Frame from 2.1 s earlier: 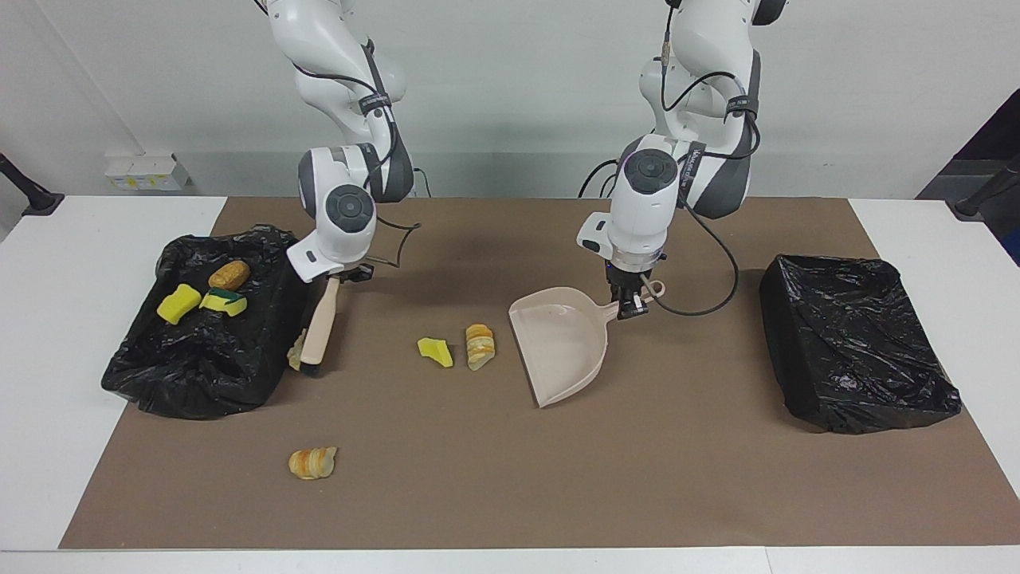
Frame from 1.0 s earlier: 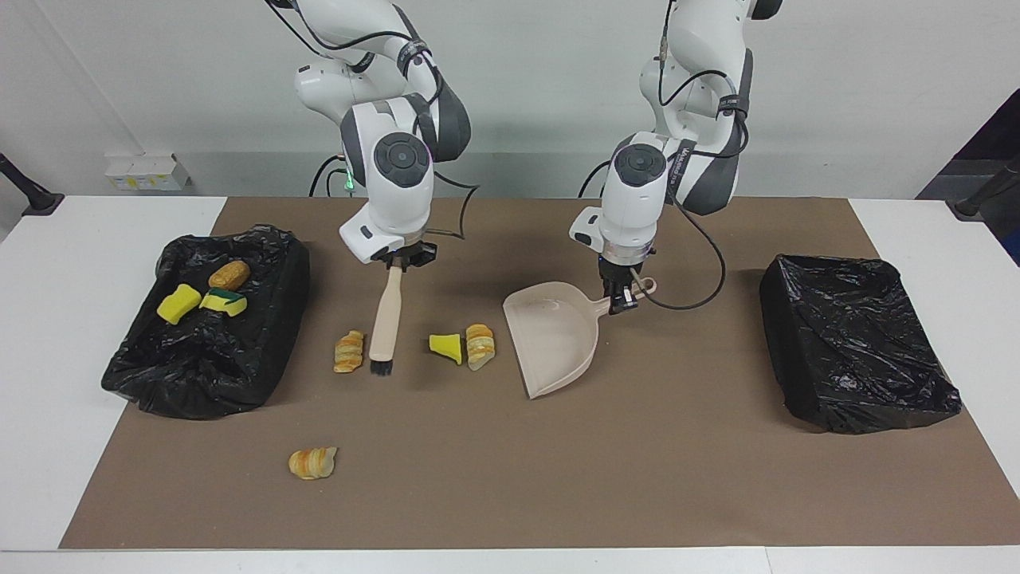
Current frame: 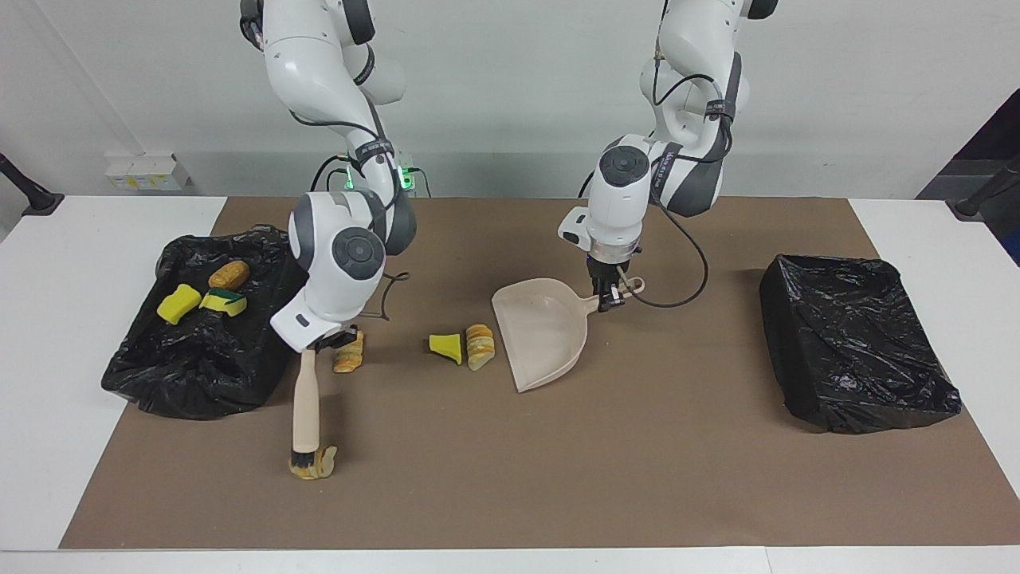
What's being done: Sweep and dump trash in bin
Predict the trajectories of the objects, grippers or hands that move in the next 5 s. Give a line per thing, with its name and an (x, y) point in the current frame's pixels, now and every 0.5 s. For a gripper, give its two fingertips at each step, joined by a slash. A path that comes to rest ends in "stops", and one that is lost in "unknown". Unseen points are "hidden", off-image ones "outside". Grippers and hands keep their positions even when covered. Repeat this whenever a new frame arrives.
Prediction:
beige hand brush: (306, 402) (310, 424) (357, 419) (442, 382) (503, 345) (481, 328) (379, 333) (328, 324) (362, 328) (428, 344) (486, 332)
yellow sponge piece: (445, 348) (445, 348) (445, 348) (447, 346) (479, 332) (496, 331) (500, 330) (500, 330) (500, 330) (500, 330) (544, 327)
small croissant piece: (480, 344) (480, 344) (480, 344) (481, 342) (504, 317) (512, 309) (512, 309) (512, 309) (512, 309) (512, 309) (521, 306)
small croissant piece: (312, 462) (324, 459) (370, 441) (453, 401) (499, 378) (497, 378) (497, 378) (497, 378) (497, 378) (497, 378) (531, 369)
small croissant piece: (349, 351) (349, 351) hidden (349, 351) (349, 351) (349, 351) (349, 351) (349, 351) (384, 351) (450, 353) (515, 337)
robot's right gripper: (300, 350)/(313, 351) (277, 379)/(290, 379) (325, 371)/(338, 368) (407, 337)/(418, 333) (485, 299)/(496, 295) (460, 276)/(471, 273) (376, 281)/(389, 281) (323, 280)/(335, 281) (355, 287)/(367, 287) (416, 303)/(427, 300) (467, 295)/(477, 292)

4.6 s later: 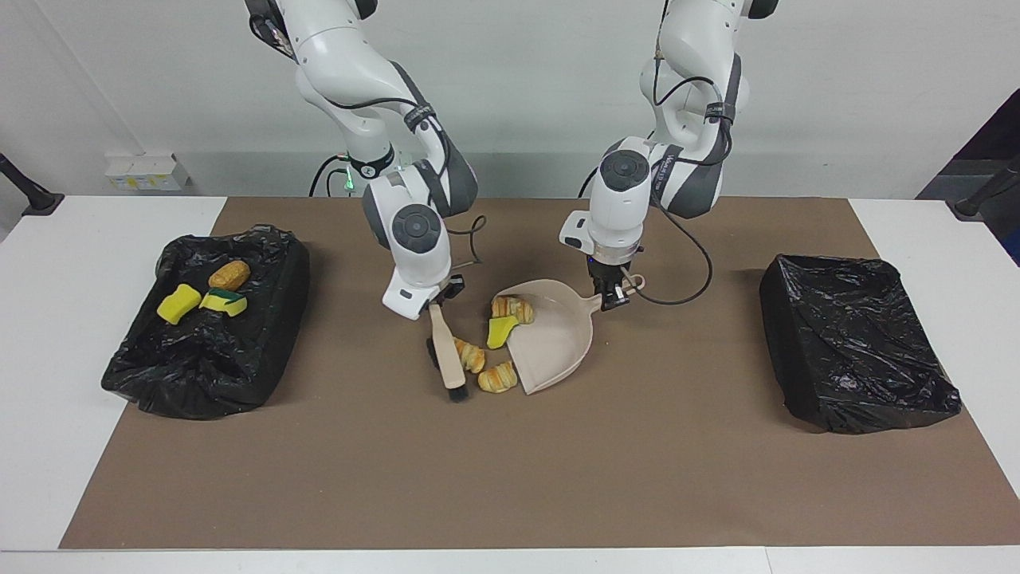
beige hand brush: (445, 348) (499, 327) (499, 321) (473, 315) (485, 296) (525, 270) (561, 260) (567, 254) stops
beige dustpan: (551, 330) (551, 330) (555, 331) (618, 331) (738, 321) (871, 310) (943, 305) (960, 289) (918, 269) (794, 314) (675, 373)
yellow sponge piece: (500, 330) (558, 326) (573, 328) (637, 332) (759, 323) (893, 306) (953, 301) (893, 334) stops
small croissant piece: (512, 309) (524, 305) (534, 303) (596, 301) (708, 292) (826, 284) (884, 284) (862, 305) (861, 306) hidden (861, 306)
small croissant piece: (497, 378) (542, 366) (556, 361) (615, 360) (739, 351) (880, 340) (937, 341) (877, 380) stops
small croissant piece: (467, 354) (530, 332) (547, 327) (609, 326) (725, 316) (852, 305) (910, 305) (855, 344) (851, 346) hidden (851, 346)
robot's left gripper: (599, 298)/(605, 309) (599, 298)/(606, 309) (603, 300)/(609, 312) (653, 311)/(658, 324) (798, 289)/(806, 302) (951, 264)/(967, 275) outside outside (998, 194)/(1015, 205) (828, 243)/(845, 250) (678, 306)/(695, 311)
robot's right gripper: (426, 307)/(438, 304) (477, 290)/(487, 286) (480, 280)/(491, 276) (444, 279)/(455, 275) (461, 254)/(473, 252) (509, 226)/(520, 226) (545, 223)/(556, 223) (553, 221)/(567, 221) (540, 214)/(580, 215) (490, 218)/(535, 217) (381, 252)/(433, 245)

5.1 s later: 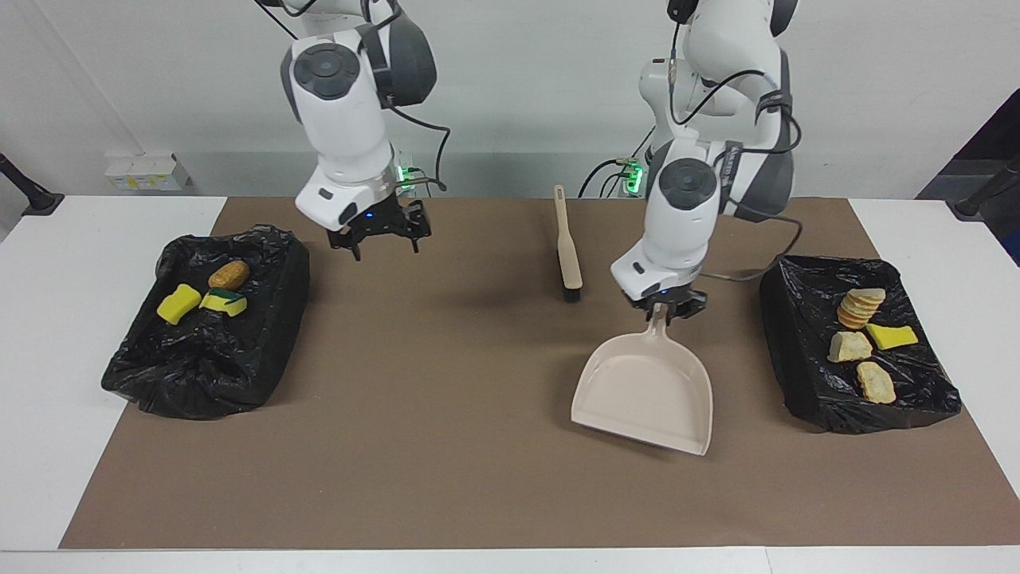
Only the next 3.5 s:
beige dustpan: (644, 389) (608, 409) (592, 417) stops
robot's left gripper: (649, 319)/(666, 322) (595, 345)/(610, 346) (574, 359)/(589, 359) (573, 355)/(618, 354) (676, 282)/(729, 285) (765, 201)/(826, 207) (793, 186)/(856, 193) (805, 179)/(868, 184)
robot's right gripper: (359, 257)/(412, 250) (298, 256)/(354, 254) (264, 241)/(321, 241) (238, 210)/(295, 213) (232, 196)/(289, 200) stops

